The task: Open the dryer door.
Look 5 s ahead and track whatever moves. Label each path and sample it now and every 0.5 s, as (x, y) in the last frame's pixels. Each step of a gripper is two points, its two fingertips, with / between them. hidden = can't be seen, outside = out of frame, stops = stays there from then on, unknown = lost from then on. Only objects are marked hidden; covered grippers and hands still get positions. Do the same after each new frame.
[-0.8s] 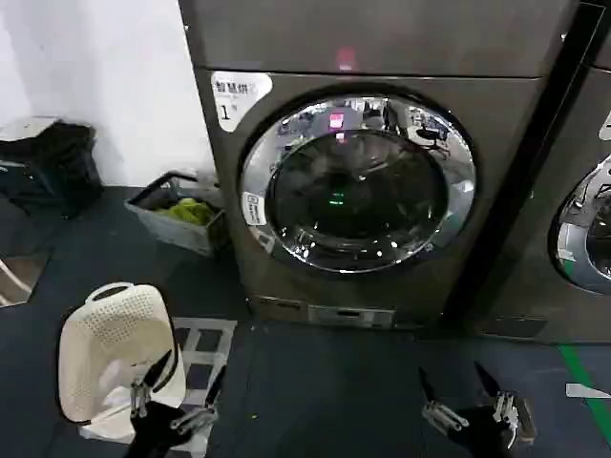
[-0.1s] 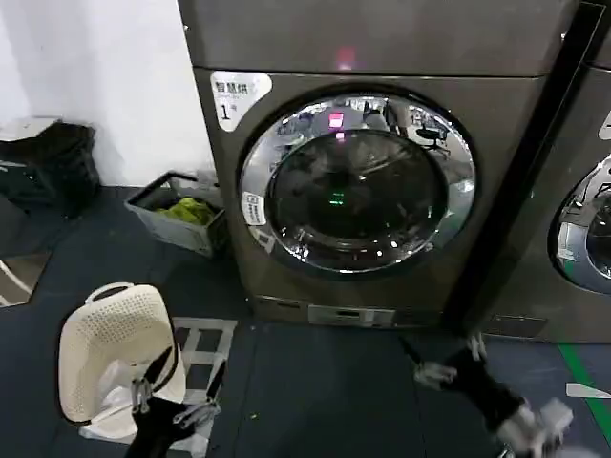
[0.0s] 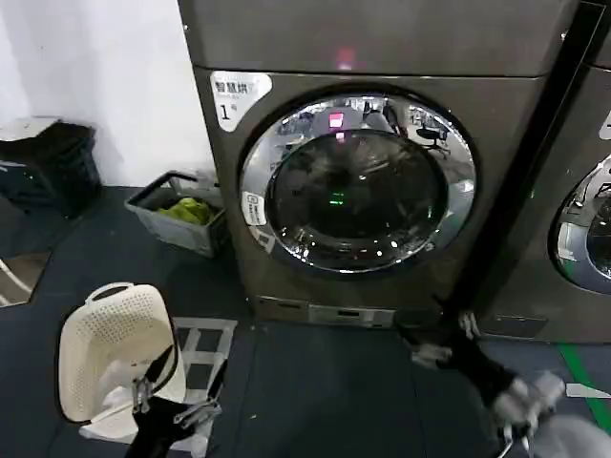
round chrome-rimmed glass dryer door: (358, 184) (358, 184) (358, 184) (358, 184) (358, 184) (357, 187) (355, 195) (355, 214) (364, 232) (382, 250) (400, 268)
left gripper: (172, 345)/(227, 359) (174, 346)/(229, 361) (176, 348)/(230, 363) (176, 349)/(230, 364) (176, 350)/(232, 364) (172, 347)/(226, 359) (149, 336)/(200, 347) (131, 324)/(180, 337) (147, 292)/(193, 305) (211, 278)/(249, 301) (279, 270)/(309, 302)
right gripper: (394, 323)/(434, 296) (343, 298)/(379, 268) (296, 274)/(329, 240) (271, 258)/(302, 224) (251, 245)/(279, 213) (245, 252)/(270, 215) (247, 274)/(269, 227) (266, 317)/(274, 263) (284, 354)/(293, 292) (344, 376)/(344, 311) (422, 378)/(421, 313)

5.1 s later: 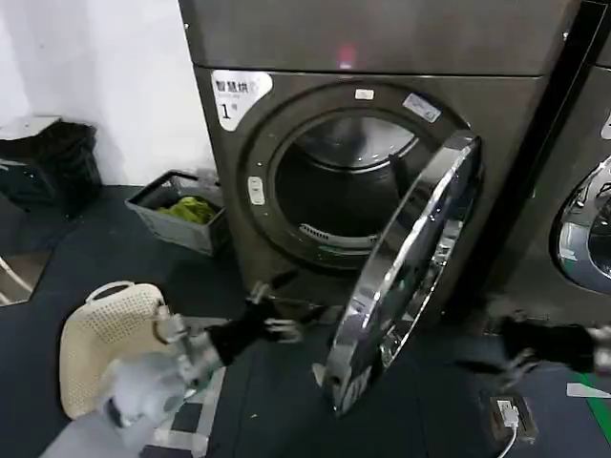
round chrome-rimmed glass dryer door: (404, 271) (462, 289) (511, 300) (549, 299) (577, 288) (588, 271) (590, 263) stops
left gripper: (297, 273)/(326, 307) (364, 283)/(397, 326) (431, 289)/(469, 339) (496, 290)/(540, 346) (537, 282)/(585, 337) (542, 266)/(589, 317) (544, 261)/(590, 311) (482, 271)/(521, 320) (380, 290)/(406, 337) (278, 301)/(294, 345) (190, 298)/(196, 340)

